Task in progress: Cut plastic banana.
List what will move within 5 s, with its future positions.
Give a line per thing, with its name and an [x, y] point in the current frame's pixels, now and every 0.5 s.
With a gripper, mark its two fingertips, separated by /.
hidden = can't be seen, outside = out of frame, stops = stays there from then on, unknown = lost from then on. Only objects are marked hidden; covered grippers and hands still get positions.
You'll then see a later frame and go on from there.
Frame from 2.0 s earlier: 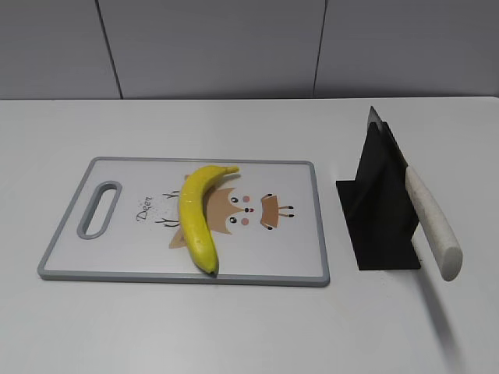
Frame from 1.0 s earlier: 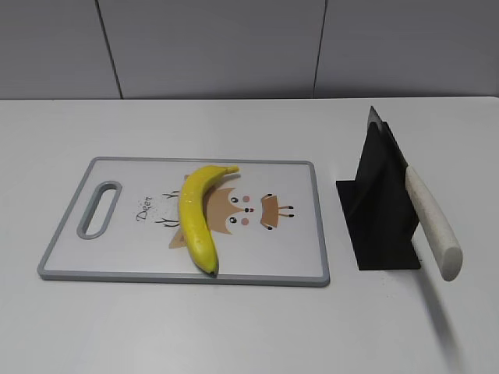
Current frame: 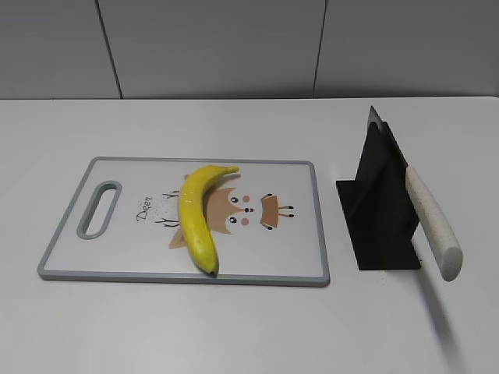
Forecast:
knife with white handle: [412, 189] [412, 189] [412, 189] [413, 189] [414, 189] [419, 180] [415, 153] [386, 126] [314, 104] [267, 109] [243, 111]
robot's left gripper: outside outside outside outside outside outside outside outside outside outside/[17, 108] [120, 76]/[123, 120]
robot's right gripper: outside outside outside [438, 198]/[491, 194] [402, 239]/[451, 236] [415, 245]/[433, 244] [436, 198]/[453, 197] [419, 159]/[432, 155] [373, 137]/[374, 124] [337, 132]/[336, 121] [303, 124]/[302, 114]

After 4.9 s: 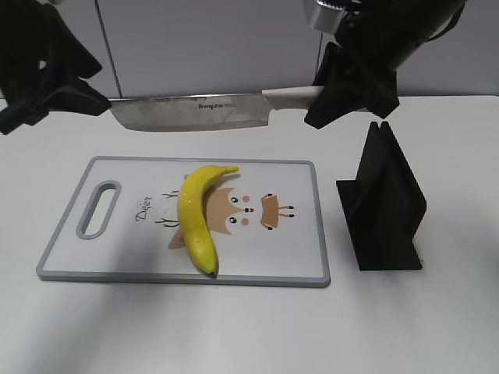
knife with white handle: [246, 108] [233, 119] [227, 132] [228, 144] [226, 154] [225, 164] [228, 154] [230, 148] [242, 141] [291, 88] [346, 55]
robot's left gripper: [101, 69]/[107, 115] [143, 113]/[142, 143] [144, 138]/[144, 139] [148, 169]/[148, 169] [154, 206]/[154, 206] [152, 200]/[152, 201] [144, 167]/[144, 167] [138, 143]/[139, 162] [125, 79]/[139, 120] [63, 29]/[97, 63] outside/[11, 74]
robot's right gripper: [307, 123]/[306, 113] [286, 134]/[285, 124] [281, 141]/[280, 132] [283, 167]/[282, 158] [283, 210]/[281, 202] [281, 201]/[280, 192] [285, 164]/[283, 154] [290, 155]/[289, 146] [302, 151]/[301, 141] [322, 102]/[328, 95] [360, 70]/[374, 66]

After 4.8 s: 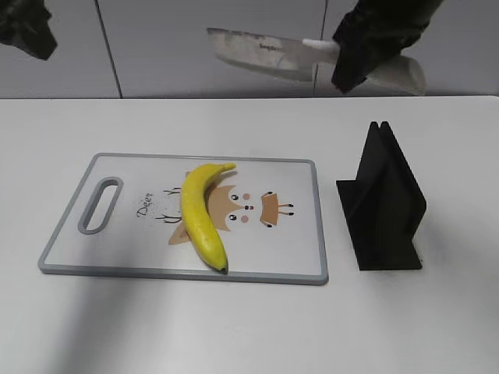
knife with white handle: [317, 61] [378, 49] [415, 79] [428, 124] [430, 139] [429, 141] [426, 142] [420, 155] [416, 169] [412, 183] [411, 185]
robot's left gripper: [9, 27]/[54, 56] outside outside outside stops
robot's right gripper: [337, 88]/[347, 82] [391, 63]/[407, 60] [425, 113]/[443, 113] [433, 151]/[451, 150] [429, 171]/[447, 171] [424, 170]/[442, 171] [423, 170]/[441, 171] [414, 184]/[432, 185] [410, 203]/[427, 204] [399, 206]/[434, 208] [396, 199]/[457, 198]

